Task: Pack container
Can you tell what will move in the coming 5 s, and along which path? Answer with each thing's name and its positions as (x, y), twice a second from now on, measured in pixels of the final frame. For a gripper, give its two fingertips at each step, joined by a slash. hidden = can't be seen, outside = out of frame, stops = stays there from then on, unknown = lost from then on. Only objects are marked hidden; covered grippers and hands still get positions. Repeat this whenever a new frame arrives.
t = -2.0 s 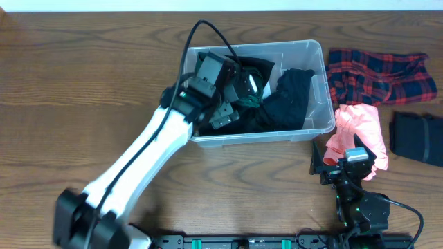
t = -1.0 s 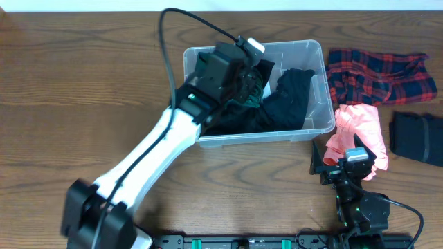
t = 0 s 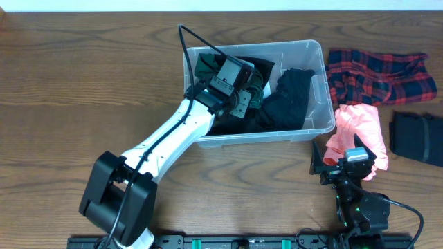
robot's left gripper: (236, 95)/(236, 95) (234, 65)/(235, 65) (221, 100)/(222, 100) (227, 79)/(228, 79) (243, 97)/(243, 97) (228, 71)/(233, 72) (96, 72)/(130, 58) (64, 86)/(97, 66) stops
robot's right gripper: (315, 141)/(354, 136) (315, 141)/(354, 136) (315, 141)/(354, 136) (315, 141)/(354, 136) (315, 141)/(354, 136) (315, 141)/(354, 136) (315, 141)/(354, 136) (315, 141)/(354, 136) (317, 139)/(356, 134) (345, 123)/(390, 125) (364, 98)/(404, 106)

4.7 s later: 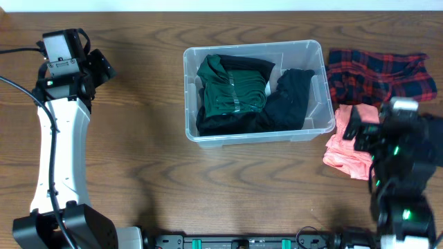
black garment with tape band: (419, 138) hidden (419, 138) (419, 138) (419, 138) (419, 138) (416, 109) (391, 42) (295, 37) (287, 57) (280, 71)
robot's right gripper: (356, 107)/(401, 112) (358, 94)/(395, 100) (413, 118)/(439, 147) (438, 139)/outside (420, 140)/(426, 169) (421, 144)/(423, 155) (435, 128)/(437, 133) (387, 52)/(390, 54) (302, 50)/(306, 49) (294, 67)/(297, 66) (288, 79)/(291, 78)

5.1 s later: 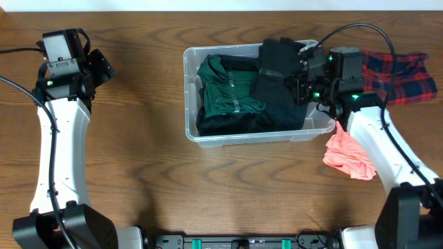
black garment with tape band: (279, 73) (285, 79) (287, 79) stops
robot's right gripper: (287, 81)/(290, 80) (296, 84)/(299, 83) (293, 85)/(308, 78) (297, 67)/(319, 57) (299, 62)/(299, 62) (294, 76)/(294, 76) (340, 72)/(341, 72) (377, 112)/(405, 127) (355, 129)/(387, 145) (350, 134)/(382, 147) (343, 128)/(376, 135)

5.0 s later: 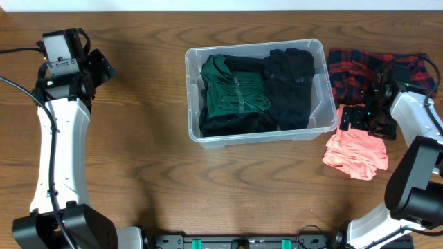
pink garment: (356, 142) (358, 143) (359, 144) (352, 136) (334, 91) (289, 94) (289, 112) (289, 118) stops
robot's right gripper: (343, 128)/(376, 135) (338, 134)/(370, 138) (354, 137)/(366, 138) (348, 132)/(355, 133) (321, 78)/(328, 78) (282, 86)/(287, 81) (285, 113)/(286, 107) (287, 119)/(289, 112) (289, 125)/(295, 100) (283, 122)/(297, 90) (279, 95)/(279, 95)

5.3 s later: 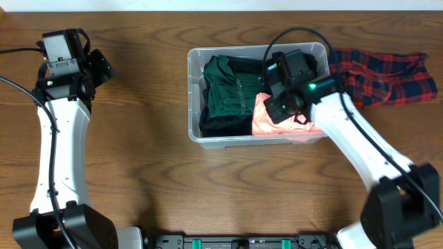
robot's right gripper: (275, 108)/(275, 108) (272, 121)/(272, 121) (289, 112)/(289, 112) (304, 125)/(305, 125) (304, 117)/(304, 117) (273, 64)/(273, 64) (231, 91)/(231, 91) (229, 101)/(229, 101) (220, 74)/(220, 74) (211, 94)/(211, 94) (229, 65)/(236, 61)

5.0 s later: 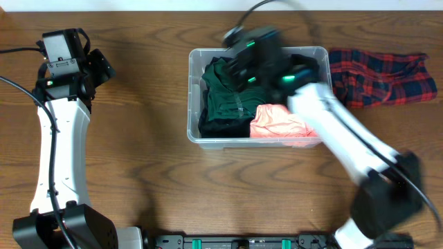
red and navy plaid garment: (379, 77) (379, 77) (379, 77) (379, 77) (379, 77) (379, 78) (379, 78) (381, 79) (394, 78) (394, 57) (334, 42)
robot's right gripper: (229, 65)/(236, 61) (374, 52)/(393, 56) outside (422, 64)/outside (408, 76)/(437, 90) (409, 79)/(440, 90) (405, 84)/(424, 91) (414, 86)/(414, 87) (441, 68)/(442, 68) outside (369, 11)/(370, 11)

